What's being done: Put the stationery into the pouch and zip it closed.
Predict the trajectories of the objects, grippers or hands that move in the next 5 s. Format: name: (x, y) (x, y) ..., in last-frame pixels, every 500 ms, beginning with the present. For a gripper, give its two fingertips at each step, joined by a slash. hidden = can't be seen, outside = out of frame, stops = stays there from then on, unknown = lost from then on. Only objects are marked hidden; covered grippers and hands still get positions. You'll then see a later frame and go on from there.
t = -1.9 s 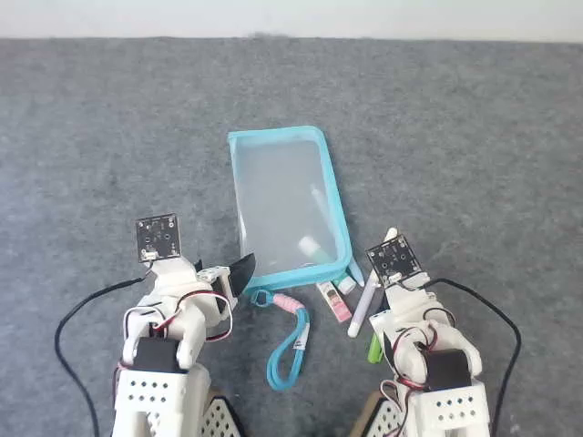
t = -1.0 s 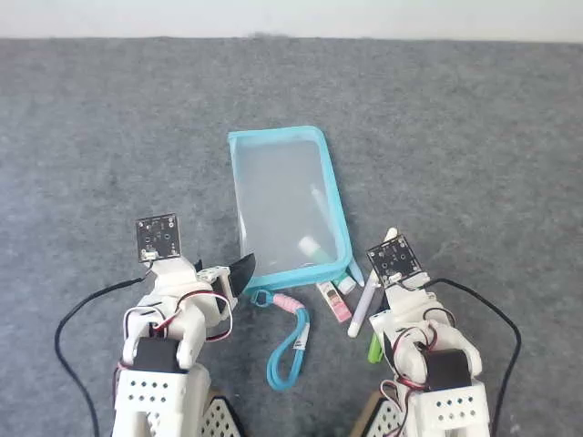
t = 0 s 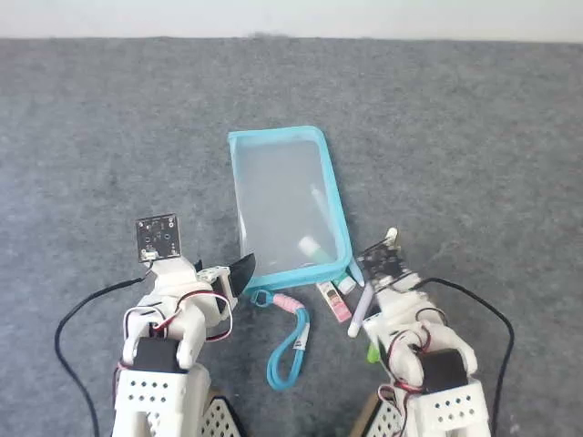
blue mesh zipper pouch: (287, 208) (287, 208) (287, 208) (287, 208) (287, 208) (286, 209) (284, 210) (284, 210) (291, 196) (295, 187) (294, 187)
right gripper: (376, 293)/(387, 288) (377, 284)/(397, 268) (377, 276)/(407, 248) (314, 264)/(344, 239) (272, 293)/(299, 267) (274, 301)/(298, 278) (277, 309)/(298, 288) (282, 306)/(296, 291) (315, 287)/(325, 278) (330, 277)/(340, 269) (324, 276)/(334, 268)

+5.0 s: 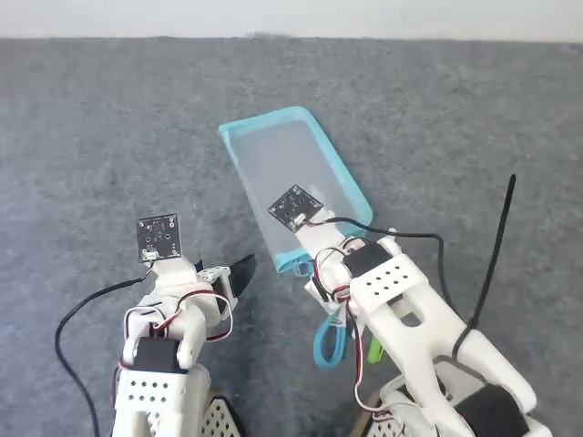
blue mesh zipper pouch: (294, 187) (291, 188) (291, 188) (291, 188) (290, 188) (291, 186) (295, 177) (295, 167) (291, 169) (293, 165) (293, 177)
left gripper: (200, 259)/(254, 253) (200, 259)/(254, 253) (200, 259)/(254, 253) (200, 259)/(254, 253) (200, 259)/(254, 253) (200, 259)/(254, 253) (204, 260)/(258, 255) (213, 261)/(268, 259) (198, 256)/(251, 253) (147, 212)/(213, 209) (187, 196)/(256, 212)
right gripper: (324, 276)/(334, 268) (319, 274)/(329, 266) (312, 279)/(325, 267) (307, 280)/(324, 265) (310, 281)/(320, 272) (317, 265)/(326, 257) (322, 242)/(332, 235) (319, 222)/(328, 215) (310, 223)/(319, 216) (305, 218)/(314, 211) (306, 224)/(316, 217)

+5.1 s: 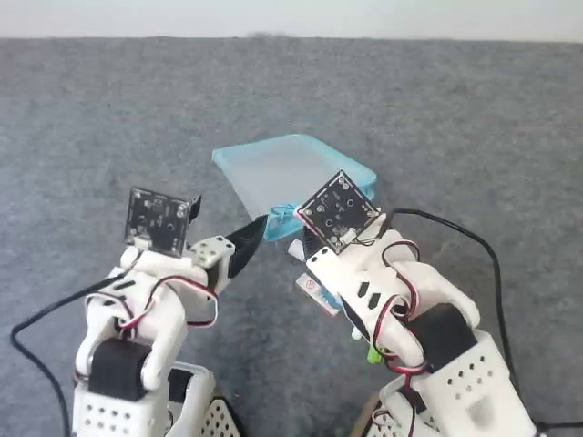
blue mesh zipper pouch: (292, 180) (291, 183) (289, 186) (289, 182) (285, 177) (281, 173) (275, 175) (276, 175) (272, 177) (267, 176) (267, 173)
left gripper: (200, 195)/(268, 215) (221, 211)/(284, 237) (218, 217)/(279, 239) (212, 216)/(267, 232) (210, 215)/(252, 220) (203, 214)/(235, 209) (189, 209)/(217, 206) (188, 209)/(215, 205) (180, 206)/(206, 202) (177, 204)/(203, 202) (176, 200)/(202, 200)
right gripper: (307, 226)/(317, 218) (307, 230)/(317, 223) (308, 234)/(318, 226) (309, 233)/(319, 226) (311, 241)/(320, 233) (320, 244)/(329, 236) (347, 238)/(356, 230) (362, 239)/(371, 231) (361, 246)/(378, 226) (328, 276)/(372, 217) (351, 273)/(399, 206)

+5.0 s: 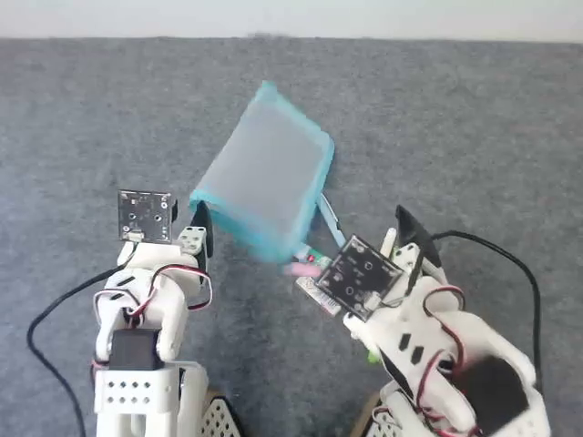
blue mesh zipper pouch: (267, 173) (255, 163) (255, 163) (255, 163) (255, 163) (255, 163) (258, 163) (275, 164) (289, 168) (297, 181) (298, 187)
left gripper: (176, 200)/(202, 200) (175, 199)/(201, 199) (108, 209)/(137, 204) (46, 268)/(68, 262) (21, 296)/(39, 285) (11, 308)/(28, 295) (20, 305)/(39, 294) (72, 290)/(93, 289) (142, 256)/(168, 270) (179, 208)/(235, 217) (199, 201)/(248, 206)
right gripper: (351, 273)/(399, 206) (318, 252)/(370, 198) (305, 241)/(357, 196) (263, 248)/(300, 210) (242, 260)/(269, 231) (236, 265)/(252, 248) (244, 249)/(254, 239) (281, 213)/(291, 204) (325, 203)/(335, 196) (334, 225)/(344, 218) (336, 236)/(347, 228)

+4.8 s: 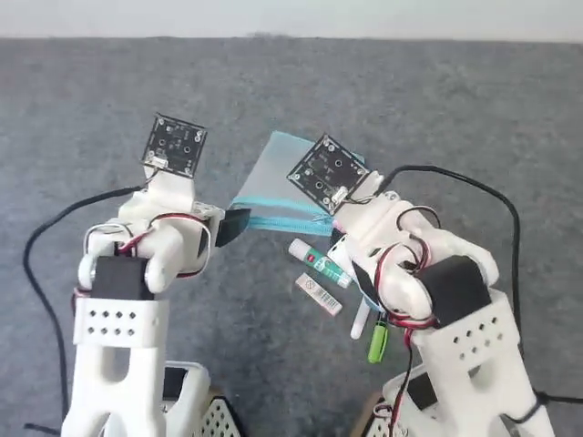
blue mesh zipper pouch: (299, 187) (297, 188) (285, 179) (285, 179) (288, 178) (294, 169) (322, 129) (360, 100) (365, 106) stops
left gripper: (191, 202)/(251, 208) (210, 198)/(245, 202) (212, 184)/(231, 188) (212, 184)/(231, 188) (219, 187)/(237, 192) (225, 190)/(249, 196) (228, 194)/(277, 202) (246, 209)/(291, 222) (289, 233)/(330, 254) (285, 228)/(339, 252) (284, 230)/(346, 264)
right gripper: (338, 229)/(348, 222) (334, 246)/(344, 238) (284, 284)/(315, 225) (314, 244)/(360, 178) (310, 233)/(345, 180) (311, 215)/(335, 178) (340, 171)/(352, 160) (384, 139)/(394, 131) (389, 144)/(399, 136) stops

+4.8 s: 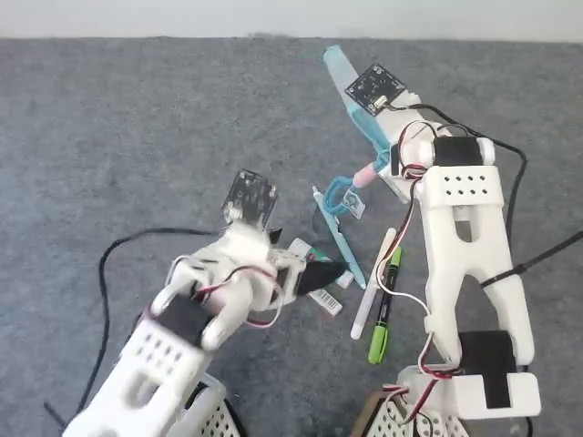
blue mesh zipper pouch: (364, 106) (368, 106) (371, 106) (374, 106) (374, 107) (370, 108) (365, 109) (359, 106) (304, 142) (282, 157) (278, 169)
green and white glue stick: (321, 263) (321, 263) (321, 263) (319, 265) (314, 270) (305, 263) (295, 252) stops
pink and white eraser: (319, 294) (319, 294) (319, 294) (317, 295) (312, 299) (293, 306) (270, 313) (265, 315) stops
left gripper: (281, 229)/(348, 265) (290, 232)/(343, 263) (299, 234)/(338, 261) (304, 238)/(332, 259) (302, 244)/(322, 256) (298, 223)/(321, 231) (294, 195)/(321, 200) (211, 127)/(265, 131) (172, 170)/(230, 170) (203, 170)/(266, 186) (210, 171)/(256, 190)
right gripper: (384, 146)/(394, 137) (389, 147)/(399, 139) (393, 149)/(403, 141) (396, 151)/(406, 143) (399, 153)/(409, 144) (394, 153)/(404, 145) (386, 154)/(396, 146) (375, 155)/(385, 147) (338, 196)/(348, 188) (321, 213)/(331, 205) (312, 226)/(322, 217)

